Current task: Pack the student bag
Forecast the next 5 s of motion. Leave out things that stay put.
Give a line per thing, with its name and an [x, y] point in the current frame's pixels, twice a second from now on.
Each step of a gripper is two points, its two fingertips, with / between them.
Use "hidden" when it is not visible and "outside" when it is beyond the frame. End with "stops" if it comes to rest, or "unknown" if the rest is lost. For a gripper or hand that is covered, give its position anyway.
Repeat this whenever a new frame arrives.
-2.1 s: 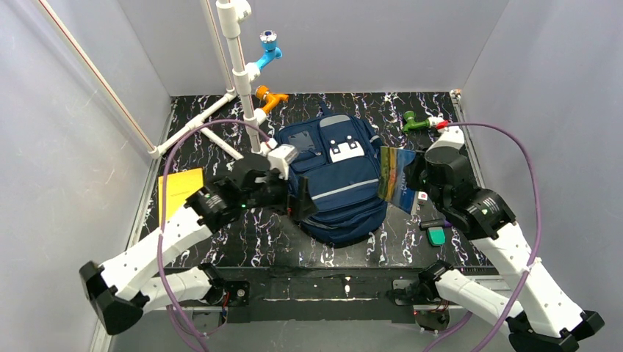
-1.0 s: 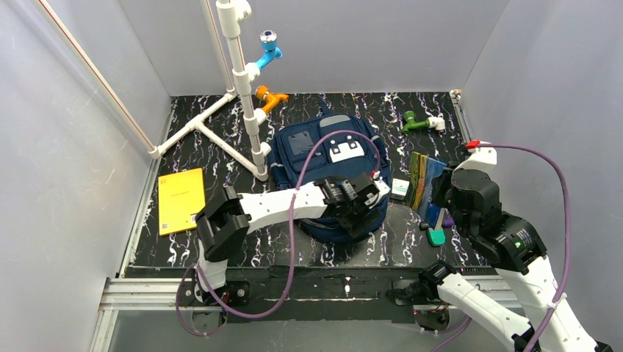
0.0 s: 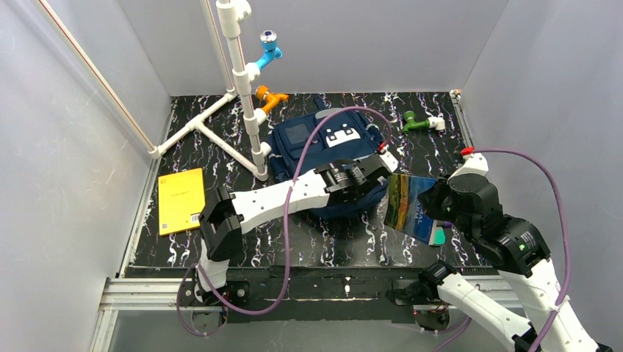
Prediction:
navy blue backpack: [328, 163] [330, 168] [333, 174] [334, 176] [335, 179] [335, 181] [335, 184] [335, 188] [341, 193] [348, 197] [346, 189]
blue book with landscape cover: [413, 208] [403, 214] [379, 220] [364, 201] [352, 185] hidden hidden hidden hidden hidden hidden
left gripper: [382, 185]/[386, 179] [358, 186]/[362, 181] [347, 180]/[352, 177] [346, 178]/[351, 175] [346, 180]/[352, 177] [347, 183]/[352, 180] [344, 185]/[350, 182] [337, 191]/[342, 188] [338, 193]/[344, 190] [341, 194]/[347, 191] [312, 196]/[315, 188]
right gripper: [418, 196]/[422, 202] [408, 203]/[412, 209] [389, 209]/[393, 214] [376, 194]/[379, 199] [364, 180]/[366, 186] [354, 180]/[356, 186] [349, 183]/[351, 190] [362, 191]/[356, 203] [372, 188]/[366, 209] [379, 185]/[375, 214] [365, 178]/[361, 208]

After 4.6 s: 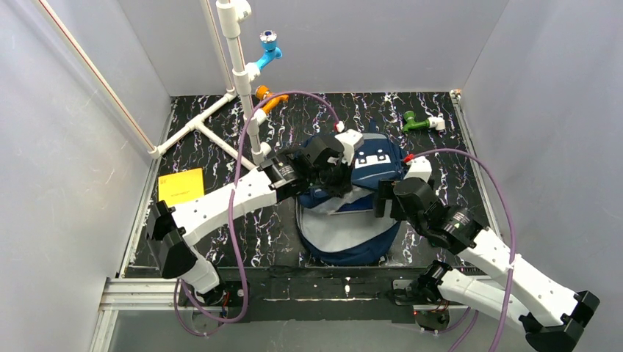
navy blue backpack: [349, 197] [346, 188] [342, 178] [338, 169] stops
yellow book: [181, 200] [181, 200] [181, 200] [181, 200] [181, 200] [181, 200] [185, 200] [201, 195] stops
left gripper: [342, 194]/[348, 192] [307, 197]/[309, 187] [273, 199]/[271, 182] [239, 201]/[233, 178] [212, 198]/[210, 179] [184, 194]/[188, 180] [171, 193]/[177, 182] [185, 207]/[199, 188] [189, 208]/[203, 191] stops
right gripper: [381, 185]/[377, 215] [363, 177]/[358, 206] [345, 170]/[340, 198] [327, 163]/[322, 190] [297, 188]/[298, 213] [266, 212]/[274, 236] [251, 224]/[263, 247] [243, 220]/[253, 238] [227, 205]/[237, 221] [215, 194]/[225, 208] [212, 191]/[222, 205]

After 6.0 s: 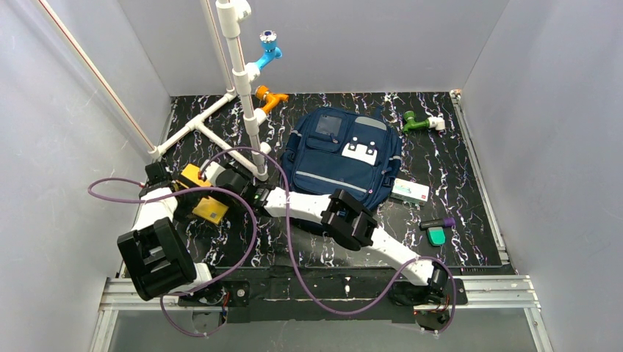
yellow book: [200, 193] [200, 193] [200, 193] [201, 193] [201, 193] [202, 193] [214, 203] [225, 213] [233, 225] [240, 233] [243, 233]
left gripper: [192, 209]/[205, 193] [191, 210]/[205, 193] [188, 200]/[201, 184] [185, 188]/[195, 171] [181, 176]/[189, 159] [181, 166]/[187, 152] [188, 182]/[199, 165] [196, 195]/[210, 176] [205, 196]/[220, 178] [210, 195]/[224, 178] [212, 220]/[227, 201]
right gripper: [205, 186]/[216, 199] [211, 195]/[221, 208] [214, 198]/[224, 210] [216, 199]/[225, 212] [218, 201]/[227, 214] [220, 204]/[230, 216] [228, 204]/[241, 221] [237, 206]/[253, 227] [246, 219]/[262, 240] [253, 225]/[270, 247] [254, 218]/[268, 235]

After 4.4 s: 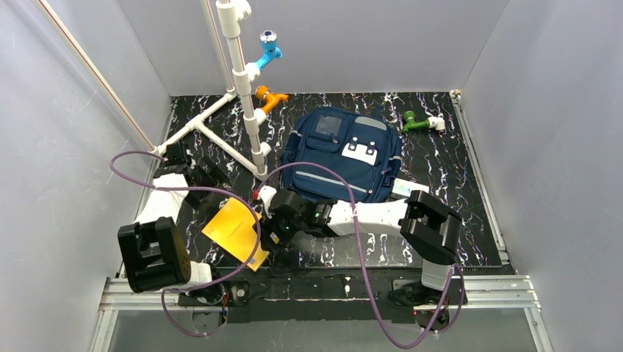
yellow book: [239, 233] [243, 233] [246, 232] [246, 232] [246, 230] [247, 222] [248, 215] [249, 215] stops
left gripper: [213, 197]/[228, 179] [211, 213]/[225, 195] [218, 245]/[232, 223] [224, 249]/[240, 228] [224, 253]/[239, 229] [223, 240]/[238, 219] [223, 228]/[237, 209] [225, 230]/[239, 210] [227, 234]/[242, 211] stops
right gripper: [254, 229]/[269, 250] [253, 219]/[268, 237] [255, 214]/[265, 226] [253, 213]/[263, 225] [258, 211]/[265, 219] [255, 209]/[262, 218] [251, 207]/[260, 217] [256, 204]/[264, 214] [261, 201]/[269, 211] [267, 197]/[274, 208] [269, 195]/[276, 206]

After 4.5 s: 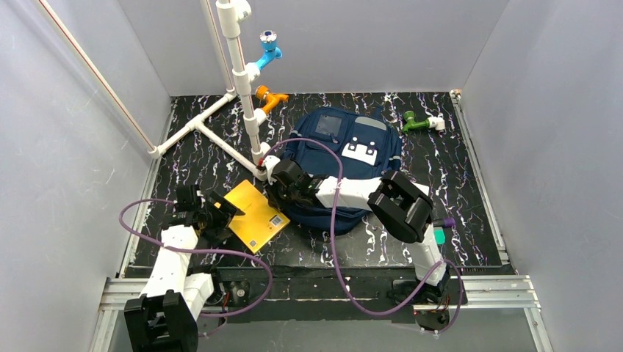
yellow book: [252, 216] [252, 212] [253, 208] [255, 201] [258, 191] [259, 191] [258, 191] [272, 193] [316, 187] [340, 176] [322, 172]
left gripper: [229, 237]/[244, 213] [230, 233]/[245, 210] [231, 229]/[245, 208] [237, 214]/[249, 195] [248, 190]/[257, 172] [249, 190]/[258, 172] [249, 192]/[259, 173] [246, 183]/[257, 167] [269, 193]/[283, 180] [298, 200]/[314, 184] [277, 203]/[296, 180]
right gripper: [267, 197]/[274, 208] [269, 195]/[276, 206] [272, 192]/[279, 204] [272, 191]/[280, 205] [273, 198]/[282, 215] [270, 207]/[279, 224] [263, 210]/[269, 212] [282, 205]/[286, 201] [327, 196]/[332, 191] [347, 189]/[354, 185] [331, 181]/[337, 177]

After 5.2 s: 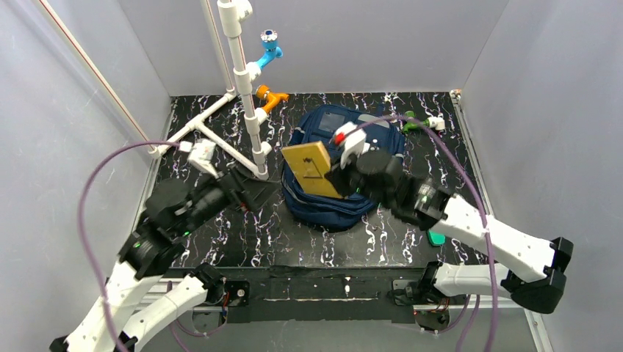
yellow book: [312, 170] [301, 167] [292, 172] [286, 179] [276, 179] [245, 192] [210, 208] [216, 210] [229, 211] [274, 210] [298, 198]
left gripper: [260, 210]/[279, 184] [251, 208]/[268, 188] [250, 206]/[263, 191] [258, 197]/[269, 188] [261, 196]/[270, 188] [238, 205]/[245, 199] [210, 219]/[215, 214] [216, 222]/[221, 216] [227, 222]/[233, 216] [265, 219]/[271, 213] [287, 204]/[293, 199]
right gripper: [325, 176]/[330, 172] [325, 162]/[331, 163] [323, 160]/[329, 163] [318, 163]/[324, 166] [313, 158]/[322, 163] [304, 166]/[318, 177] [293, 207]/[302, 218] [291, 210]/[299, 220] [291, 210]/[297, 217] [303, 187]/[309, 192] [306, 176]/[312, 181]

